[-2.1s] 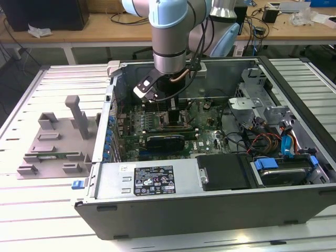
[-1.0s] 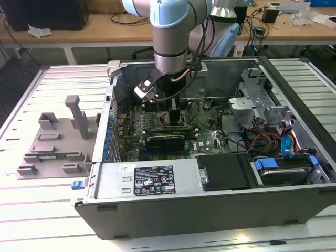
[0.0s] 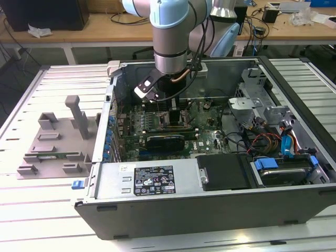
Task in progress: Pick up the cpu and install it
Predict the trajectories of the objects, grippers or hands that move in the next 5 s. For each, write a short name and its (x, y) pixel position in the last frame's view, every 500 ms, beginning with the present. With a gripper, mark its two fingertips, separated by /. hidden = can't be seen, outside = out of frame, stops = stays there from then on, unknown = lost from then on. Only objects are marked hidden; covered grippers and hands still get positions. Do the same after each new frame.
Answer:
gripper: (174, 126)/(172, 115) (174, 126)/(173, 115) (174, 126)/(173, 115) (174, 126)/(173, 115) (174, 127)/(172, 114) (174, 126)/(172, 114) (174, 123)/(173, 111) (174, 122)/(173, 110) (174, 122)/(173, 110) (174, 120)/(173, 113) (173, 117)/(173, 117)

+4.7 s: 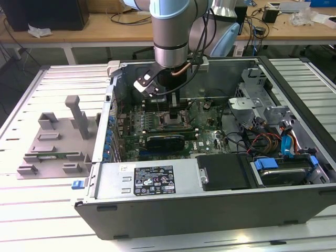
gripper: (174, 118)/(173, 115) (173, 117)/(173, 117) (173, 118)/(173, 117) (173, 119)/(173, 119) (173, 119)/(173, 119) (173, 120)/(173, 120) (173, 119)/(173, 119) (174, 114)/(173, 114) (174, 109)/(174, 109) (174, 107)/(174, 107) (174, 107)/(174, 107)

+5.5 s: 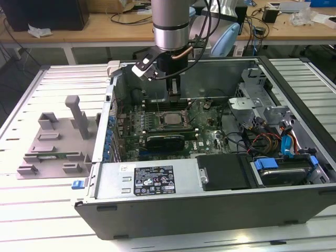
gripper: (174, 107)/(174, 107) (174, 106)/(174, 106) (174, 105)/(174, 105) (174, 102)/(174, 102) (174, 99)/(174, 99) (174, 98)/(174, 98) (176, 98)/(176, 98) (181, 98)/(181, 98) (186, 98)/(186, 97) (193, 97)/(193, 97) (203, 97)/(203, 97)

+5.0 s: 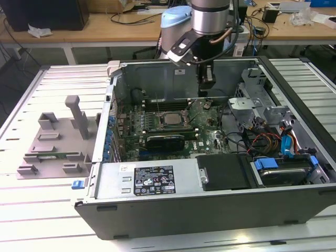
metal CPU socket load plate: (192, 111) (192, 111) (192, 111) (192, 111) (192, 111) (192, 111) (192, 111) (192, 111) (189, 110) (186, 109) (179, 113)
gripper: (203, 97)/(203, 97) (206, 97)/(206, 97) (207, 98)/(206, 98) (207, 101)/(207, 101) (209, 103)/(209, 102) (208, 106)/(208, 106) (208, 107)/(208, 107) (206, 107)/(206, 107) (200, 108)/(200, 107) (195, 108)/(195, 108) (191, 108)/(191, 108)

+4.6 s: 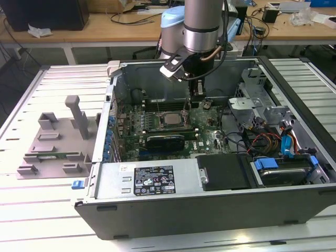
metal CPU socket load plate: (185, 109) (178, 114) (173, 117) stops
gripper: (194, 108)/(194, 108) (190, 108)/(190, 108) (190, 108)/(190, 108) (188, 108)/(188, 108) (184, 109)/(184, 109) (181, 112)/(181, 111) (177, 113)/(177, 113) stops

